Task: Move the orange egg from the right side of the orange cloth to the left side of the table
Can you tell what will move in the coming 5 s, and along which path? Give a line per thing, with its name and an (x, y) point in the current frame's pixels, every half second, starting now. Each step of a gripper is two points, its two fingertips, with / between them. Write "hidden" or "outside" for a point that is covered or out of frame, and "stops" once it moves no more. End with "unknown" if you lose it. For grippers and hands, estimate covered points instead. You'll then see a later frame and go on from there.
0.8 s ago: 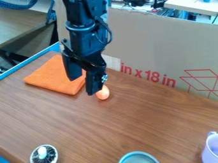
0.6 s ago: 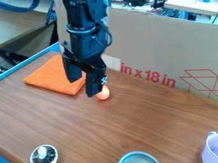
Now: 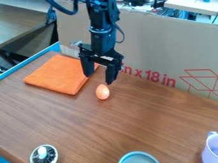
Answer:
orange egg: (103, 92) (103, 92) (103, 92) (103, 92) (81, 90) (54, 88) (17, 94) (2, 99) (2, 101) (8, 100) (10, 100)
black robot gripper: (88, 76)/(109, 84) (89, 78)/(112, 84) (91, 86)/(113, 91) (92, 95)/(115, 98) (70, 94)/(92, 98) (43, 91)/(64, 96) (12, 98)/(28, 103) (0, 102)/(13, 108) (0, 103)/(13, 109) (0, 98)/(17, 103) (1, 83)/(23, 88)

